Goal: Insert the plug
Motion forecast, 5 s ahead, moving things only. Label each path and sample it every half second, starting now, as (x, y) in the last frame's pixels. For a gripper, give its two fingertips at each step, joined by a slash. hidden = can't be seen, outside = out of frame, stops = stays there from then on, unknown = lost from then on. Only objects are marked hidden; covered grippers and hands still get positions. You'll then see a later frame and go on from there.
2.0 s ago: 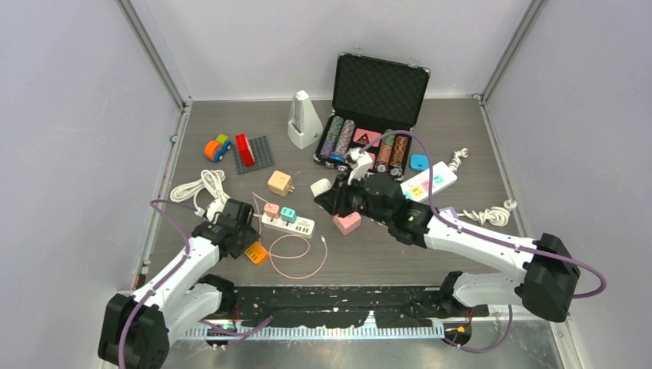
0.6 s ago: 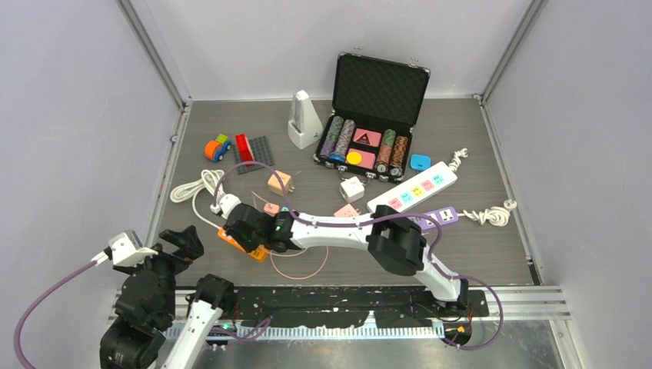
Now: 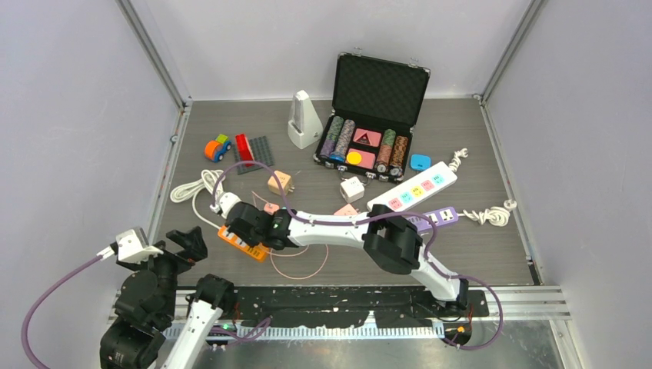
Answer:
robot's right gripper: (244, 236)/(248, 231) (244, 239)/(247, 234) (241, 238)/(244, 233) (240, 238)/(243, 233) (240, 238)/(244, 233) (241, 239)/(244, 234) (243, 241)/(246, 235) (241, 240)/(244, 235) (240, 248)/(248, 235) (249, 258)/(259, 240) (243, 255)/(259, 230)

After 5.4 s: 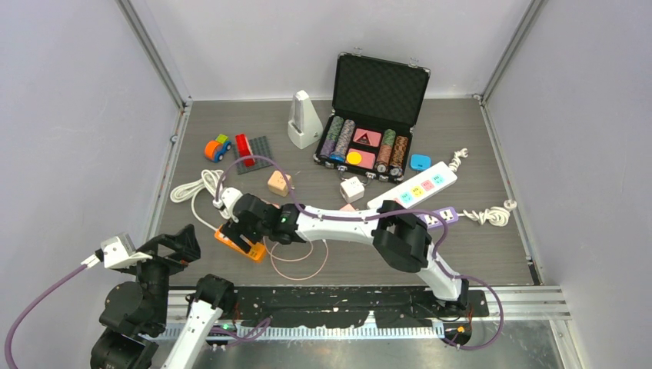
robot's right gripper: (236, 243)/(250, 222) (235, 241)/(245, 226) (239, 236)/(242, 231) (239, 238)/(242, 233) (239, 238)/(243, 234) (236, 239)/(239, 234) (237, 239)/(240, 234) (233, 240)/(236, 235) (235, 240)/(238, 235) stops

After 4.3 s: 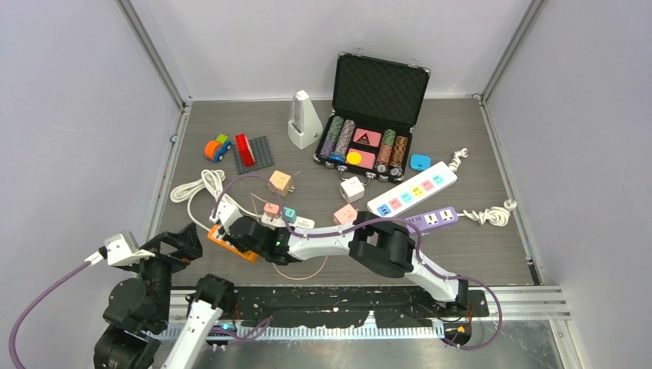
orange power strip: (233, 243) (237, 243) (238, 244) (242, 243) (251, 241) (259, 240) (263, 241) stops
thin pink cable: (292, 249) (292, 249) (292, 249) (293, 249) (296, 251) (298, 252) (303, 252) stops
robot's left gripper: (160, 236)/(191, 222) (160, 234)/(192, 220) (160, 233)/(192, 219) (161, 232)/(193, 218) (166, 231)/(197, 218) (180, 225)/(213, 213) (182, 227)/(214, 214) (192, 226)/(222, 214) (179, 230)/(209, 215) stops
robot's right gripper: (235, 239)/(239, 234) (239, 238)/(242, 233) (241, 238)/(244, 233) (240, 238)/(243, 234) (251, 233)/(254, 228) (256, 230)/(260, 225) (262, 232)/(266, 227) (251, 223)/(254, 218) (246, 229)/(250, 224) (247, 225)/(250, 221) (247, 223)/(250, 218)

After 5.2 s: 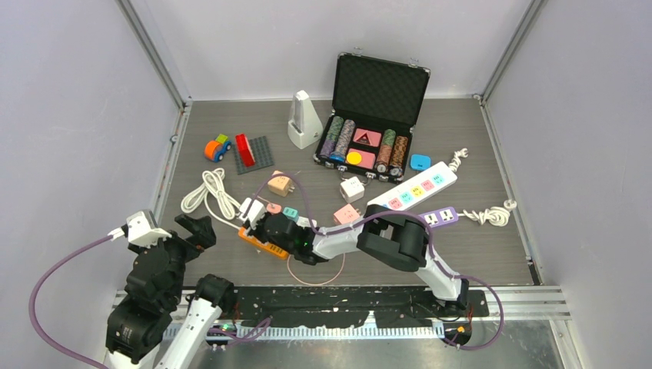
robot's left gripper: (177, 231)/(207, 216) (177, 231)/(207, 215) (177, 231)/(207, 215) (177, 231)/(207, 215) (177, 231)/(207, 215) (172, 231)/(202, 215) (167, 232)/(197, 215) (167, 232)/(197, 215) (163, 233)/(193, 215) (164, 232)/(194, 215) (196, 218)/(226, 208)
robot's right gripper: (245, 223)/(249, 218) (249, 226)/(252, 221) (248, 228)/(251, 223) (246, 231)/(249, 226) (243, 232)/(245, 227) (242, 245)/(255, 221) (247, 247)/(258, 228) (241, 245)/(255, 222) (234, 231)/(241, 219) (241, 223)/(253, 211) (309, 175)/(331, 167)

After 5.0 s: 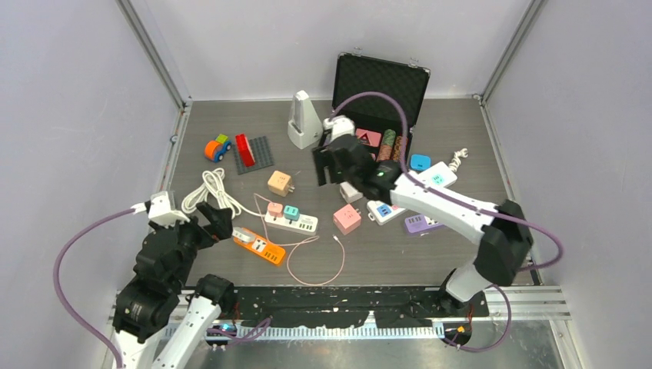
white cube adapter: (351, 189) (351, 189) (349, 187) (342, 183) (322, 178) (323, 175) (329, 171) (332, 172) (330, 181) (328, 189) (328, 194)
robot's left gripper: (198, 217)/(229, 207) (219, 200)/(250, 194) (233, 194)/(262, 190) (252, 190)/(278, 191) (278, 175)/(301, 194) (306, 164)/(323, 192) (325, 162)/(333, 186) (327, 164)/(334, 182) (323, 183)/(328, 199) (325, 191)/(328, 207) (323, 195)/(325, 213)
robot's right gripper: (316, 172)/(340, 164) (340, 183)/(366, 173) (342, 189)/(357, 181) (336, 178)/(352, 173) (319, 171)/(328, 173) (325, 166)/(327, 176) (331, 163)/(329, 175) (336, 169)/(335, 177) (346, 195)/(352, 169) (329, 209)/(335, 178) (327, 207)/(330, 184)

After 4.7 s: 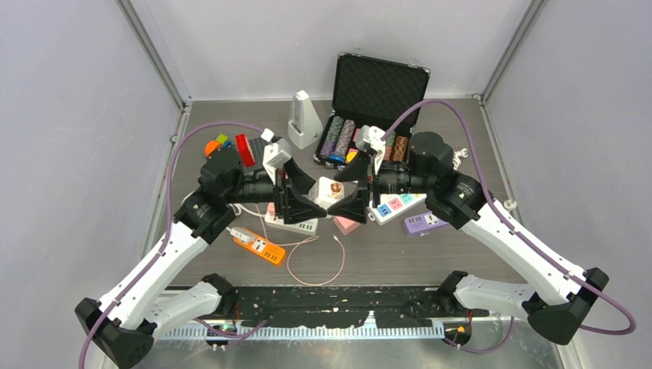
robot's left gripper: (325, 194)/(327, 212) (322, 197)/(325, 214) (323, 201)/(325, 217) (322, 202)/(324, 218) (293, 183)/(312, 208) (292, 187)/(313, 205) stops
robot's right gripper: (329, 209)/(334, 178) (326, 207)/(329, 186) (321, 209)/(324, 181) (323, 211)/(323, 191) (355, 184)/(369, 172) (395, 196)/(413, 192) (393, 196)/(409, 190) (391, 198)/(407, 191) (391, 199)/(407, 192) (389, 200)/(413, 190) (389, 187)/(413, 176)

